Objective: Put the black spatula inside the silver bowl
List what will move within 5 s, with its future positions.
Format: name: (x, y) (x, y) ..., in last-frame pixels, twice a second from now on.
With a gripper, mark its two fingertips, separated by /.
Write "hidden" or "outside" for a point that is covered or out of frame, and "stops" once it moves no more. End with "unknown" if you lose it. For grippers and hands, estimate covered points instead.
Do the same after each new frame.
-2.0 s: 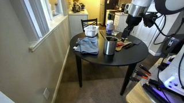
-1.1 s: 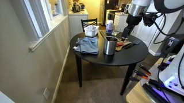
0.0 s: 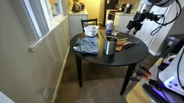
gripper: (134, 35)/(127, 34) (136, 39)/(129, 36) (136, 41)/(130, 39) (137, 41)/(130, 39) (137, 42)/(130, 39) (137, 42)/(130, 39) (138, 40)/(131, 37) (141, 39)/(134, 36) (140, 41)/(134, 37) (138, 44)/(132, 41) (138, 45)/(132, 42)

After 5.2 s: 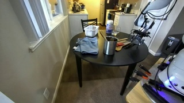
black spatula: (133, 44) (133, 44) (134, 44) (134, 44) (130, 39) (127, 35) (124, 30) (121, 26) (118, 20) (114, 18) (114, 22)
gripper: (138, 46)/(132, 43) (136, 46)/(131, 43) (135, 45)/(133, 44) (134, 45)/(133, 44) (133, 38)/(131, 38) (128, 34)/(126, 33) (125, 30)/(123, 30) (123, 26)/(121, 26) (119, 19)/(117, 18) (114, 17)/(113, 16) (114, 23)/(113, 22)

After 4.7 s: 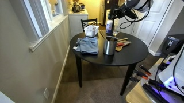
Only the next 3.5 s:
black spatula: (114, 19) (115, 25) (115, 27) (113, 30) (107, 35) (106, 37) stops
gripper: (113, 19)/(112, 18) (115, 26)/(114, 25) (115, 28)/(113, 27) (113, 30)/(112, 30) (114, 28)/(111, 28) (117, 27)/(111, 27) stops

